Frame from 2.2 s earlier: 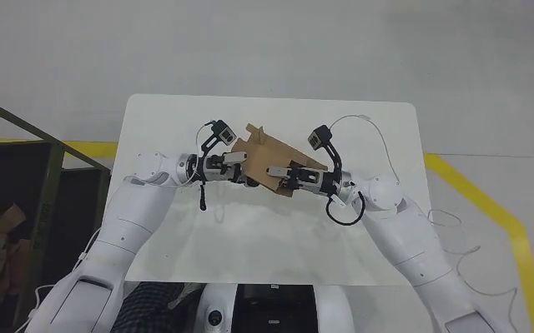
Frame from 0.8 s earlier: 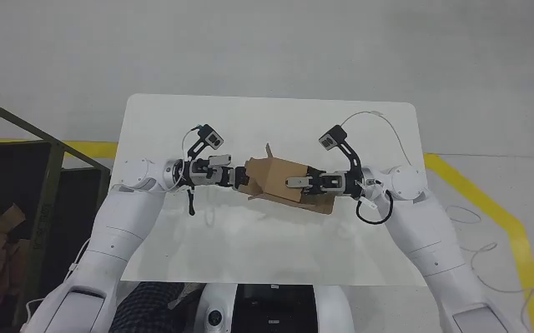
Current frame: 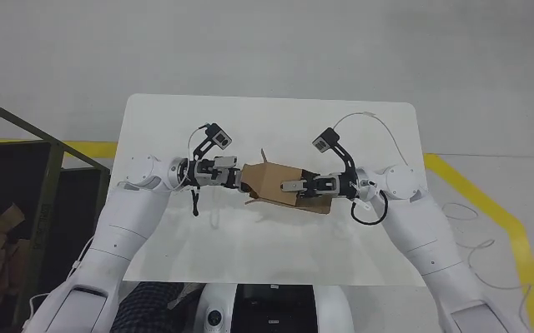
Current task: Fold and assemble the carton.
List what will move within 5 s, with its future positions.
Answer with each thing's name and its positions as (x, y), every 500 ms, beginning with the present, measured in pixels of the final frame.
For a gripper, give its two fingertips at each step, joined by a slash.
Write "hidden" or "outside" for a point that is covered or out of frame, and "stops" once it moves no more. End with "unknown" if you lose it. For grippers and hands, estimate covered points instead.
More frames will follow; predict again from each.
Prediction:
brown cardboard carton: (283, 186) (281, 186) (279, 186) (288, 177) (288, 176) (285, 177) (282, 178) (282, 179) (282, 180) (280, 183) (277, 186)
robot's left gripper: (257, 182)/(234, 161) (262, 183)/(241, 162) (265, 180)/(246, 161) (252, 176)/(228, 157) (250, 183)/(226, 166) (257, 177)/(233, 159) (255, 174)/(230, 156) (258, 180)/(234, 163) (241, 163)/(216, 147) (237, 152)/(213, 135) (250, 159)/(227, 142)
robot's right gripper: (281, 187)/(281, 187) (279, 187)/(278, 187) (275, 187)/(275, 187) (284, 177)/(284, 177) (292, 161)/(292, 161) (281, 169)/(281, 169) (277, 176)/(277, 176) (273, 178)/(273, 178) (277, 178)/(277, 178) (272, 199)/(272, 199) (265, 202)/(264, 202)

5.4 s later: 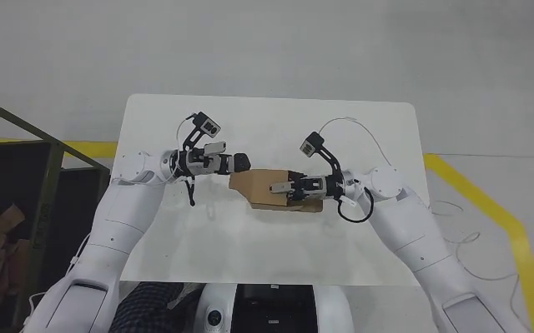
robot's left gripper: (250, 166)/(223, 146) (253, 171)/(228, 152) (253, 170)/(229, 151) (247, 173)/(221, 155) (247, 169)/(220, 152) (253, 177)/(226, 159) (255, 180)/(230, 164) (260, 176)/(237, 160) (260, 177)/(237, 161) (259, 175)/(236, 160) (248, 170)/(220, 154)

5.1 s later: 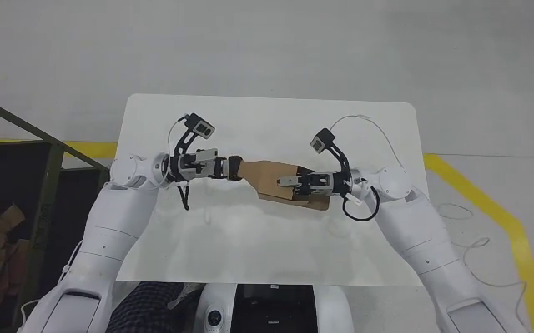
robot's left gripper: (245, 169)/(215, 154) (239, 164)/(203, 153) (250, 166)/(230, 154) (252, 166)/(235, 152) (256, 169)/(238, 155) (256, 168)/(237, 155) (256, 168)/(235, 153) (261, 166)/(237, 150) (256, 161)/(241, 155) (242, 144)/(238, 159) (240, 143)/(249, 165)

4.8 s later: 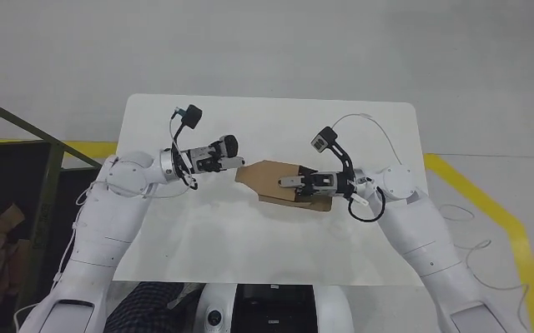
brown cardboard carton: (283, 184) (283, 186) (287, 186) (291, 186) stops
robot's left gripper: (237, 144)/(243, 164) (242, 144)/(254, 169) (244, 150)/(255, 176) (250, 154)/(262, 179) (253, 157)/(266, 183) (254, 160)/(267, 185) (258, 159)/(269, 185) (261, 160)/(271, 186) (264, 161)/(275, 187) (267, 162)/(277, 188) (269, 163)/(278, 189)

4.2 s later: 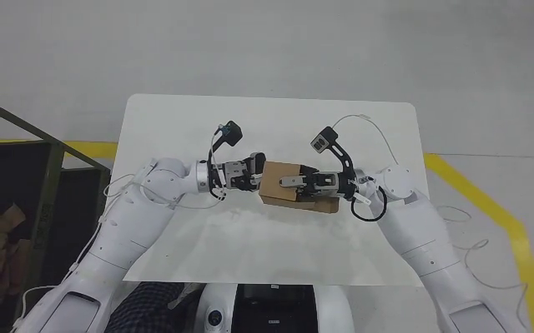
robot's left gripper: (265, 161)/(276, 187) (268, 162)/(278, 187) (269, 162)/(278, 188) (252, 157)/(264, 181) (238, 155)/(251, 180) (237, 150)/(245, 195) (245, 146)/(254, 200) (245, 146)/(254, 200) (256, 145)/(264, 200) (263, 147)/(266, 203) (265, 149)/(266, 203)
robot's right gripper: (280, 182)/(279, 182) (280, 182)/(280, 182) (280, 182)/(280, 182) (282, 181)/(282, 181) (285, 179)/(285, 179) (289, 176)/(289, 177) (286, 171)/(286, 171) (285, 169)/(285, 169) (284, 170)/(284, 170) (279, 176)/(279, 176) (276, 178)/(276, 179)

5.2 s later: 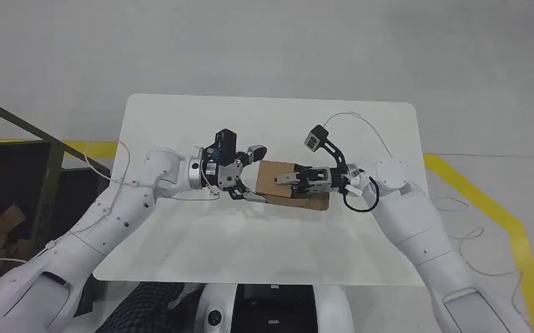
brown cardboard carton: (290, 186) (288, 186) (287, 188) (286, 189) (283, 186) (271, 176) (264, 167) (267, 168) (270, 173) stops
robot's left gripper: (266, 150)/(266, 204) (269, 155)/(267, 208) (270, 158)/(268, 204) (270, 164)/(268, 200) (265, 162)/(263, 197) (252, 153)/(253, 188) (245, 145)/(248, 180) (248, 148)/(251, 183) (254, 153)/(256, 189) (251, 153)/(254, 189) (250, 156)/(252, 192)
robot's right gripper: (275, 180)/(275, 180) (273, 182)/(273, 182) (272, 183)/(272, 183) (271, 181)/(271, 182) (275, 172)/(271, 182) (287, 164)/(286, 167) (283, 186)/(283, 186) (280, 183)/(280, 184) (273, 182)/(273, 182) (289, 165)/(289, 165) (290, 155)/(290, 155)

